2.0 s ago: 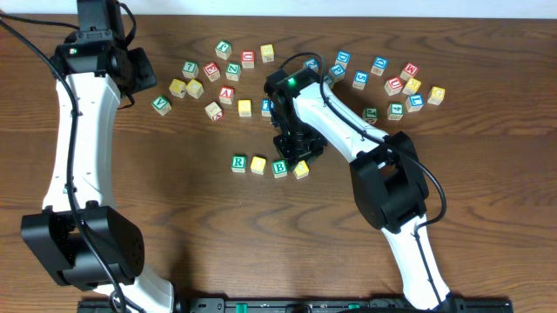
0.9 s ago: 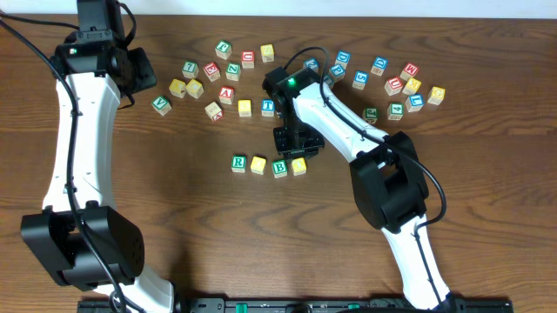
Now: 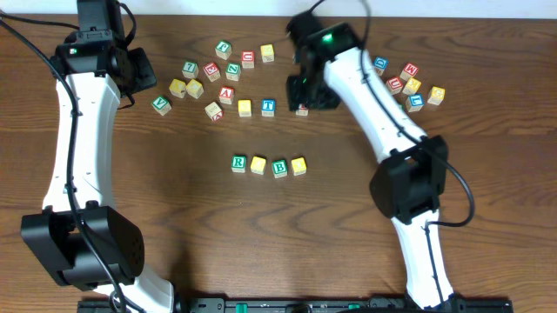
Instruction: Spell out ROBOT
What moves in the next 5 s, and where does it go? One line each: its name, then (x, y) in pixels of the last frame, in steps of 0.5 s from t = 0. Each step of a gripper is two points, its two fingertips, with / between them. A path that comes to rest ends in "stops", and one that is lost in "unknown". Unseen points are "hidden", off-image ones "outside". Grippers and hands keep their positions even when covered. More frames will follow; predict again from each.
blue T block: (268, 108) (268, 108) (268, 108) (268, 108) (268, 108) (268, 108) (273, 112) (299, 107) (315, 139) (317, 152) (322, 147)
robot's right gripper: (295, 104)/(318, 103) (315, 76)/(339, 78) (267, 70)/(292, 71) (255, 80)/(278, 81) (257, 95)/(278, 96) (260, 100)/(273, 101) (269, 106)/(275, 107) (293, 98)/(302, 98) (313, 135)/(320, 134) (313, 151)/(320, 151) (319, 142)/(327, 142)

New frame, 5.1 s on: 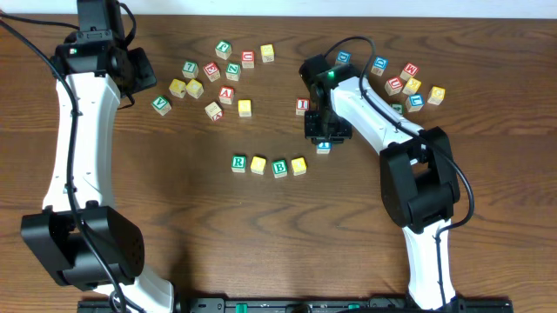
yellow O block: (298, 166) (298, 166) (298, 166) (298, 166) (298, 166) (299, 166) (301, 165) (304, 152) (307, 144) (311, 146) hidden
robot's right gripper: (319, 142)/(329, 142) (322, 144)/(335, 144) (315, 129)/(341, 129) (308, 132)/(334, 131) (293, 156)/(318, 153) (291, 161)/(314, 158) (295, 164)/(304, 163) (301, 147)/(309, 147) (306, 141)/(315, 142) (306, 142)/(321, 143) (298, 133)/(315, 133)

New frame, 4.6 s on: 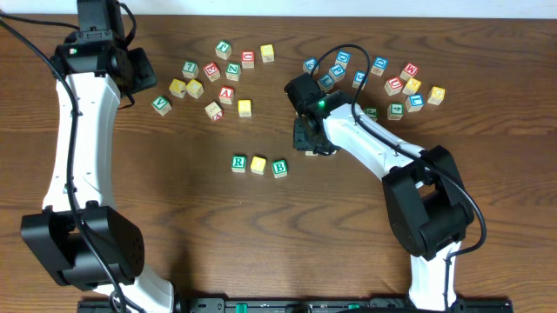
green B block: (279, 169) (279, 169) (279, 169) (279, 169) (279, 169) (279, 169) (280, 168) (280, 164) (289, 152) (295, 146) (296, 147)
robot's right gripper: (306, 142)/(321, 143) (287, 126)/(305, 125) (266, 158)/(283, 154) (267, 161)/(284, 157) (268, 163)/(286, 159) (269, 166)/(287, 162) (275, 169)/(283, 167) (277, 163)/(283, 162) (289, 145)/(295, 145) (293, 145)/(300, 145) (292, 146)/(304, 148)

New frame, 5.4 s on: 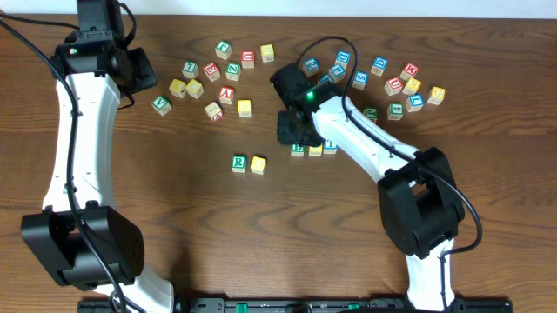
yellow O block: (259, 165) (259, 165) (259, 165) (259, 165) (263, 164) (272, 153) (281, 148) (284, 149) (286, 150) stops
robot's right gripper: (286, 136)/(302, 136) (256, 149)/(273, 147) (252, 160)/(269, 158) (253, 162)/(267, 161) (256, 161)/(265, 160) (269, 148)/(277, 148) (279, 143)/(286, 143) (280, 144)/(288, 144) (282, 145)/(291, 146) (273, 130)/(295, 130) (259, 133)/(285, 131)

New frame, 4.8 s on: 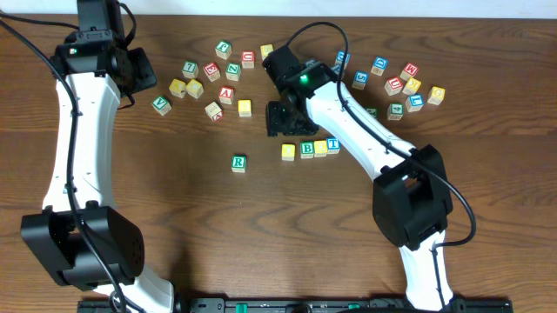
green R block: (238, 163) (238, 163) (238, 163) (238, 163) (238, 163) (241, 165) (255, 156) (269, 149) (278, 151) (285, 152) (285, 152)
yellow O block: (288, 152) hidden hidden hidden hidden hidden hidden (291, 152) (299, 153) (305, 154) (305, 154)
robot's right gripper: (270, 131)/(295, 130) (228, 149)/(254, 143) (230, 162)/(251, 157) (236, 162)/(246, 159) (234, 162)/(247, 159) (233, 163)/(246, 160) (243, 157)/(251, 156) (268, 146)/(276, 145) (275, 149)/(283, 149) (279, 145)/(294, 145) (278, 131)/(296, 130)

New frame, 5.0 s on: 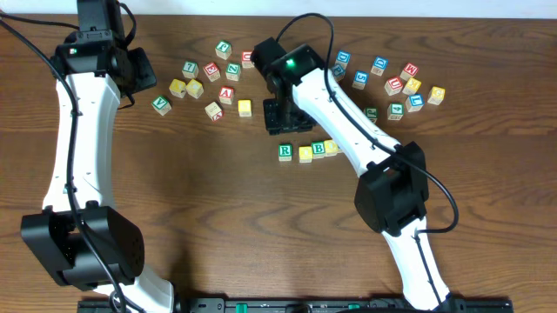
green R block: (285, 152) (285, 152) (285, 152) (285, 152) (285, 152) (285, 152) (285, 152) (279, 153) (272, 153) stops
yellow O block: (305, 154) (305, 154) (305, 154) (305, 154) (305, 154) (303, 155) (301, 155) (294, 155) (285, 156) stops
green B block: (318, 150) (318, 150) (318, 150) (318, 150) (317, 150) (315, 150) (314, 150) (307, 151) (298, 153) stops
yellow O block: (331, 148) (331, 148) (331, 148) (331, 148) (330, 148) (328, 148) (326, 148) (319, 150) (311, 152) stops
blue T block: (343, 143) (343, 143) (343, 143) (343, 143) (342, 144) (340, 144) (338, 145) (331, 147) (323, 150) stops
robot's right gripper: (278, 131)/(296, 130) (297, 117)/(316, 116) (342, 104)/(363, 105) (353, 133)/(372, 134) (352, 143)/(371, 143) (349, 146)/(369, 145) (350, 150)/(369, 149) (339, 156)/(358, 153) (337, 162)/(355, 158) (332, 144)/(348, 140) (296, 156)/(316, 149)

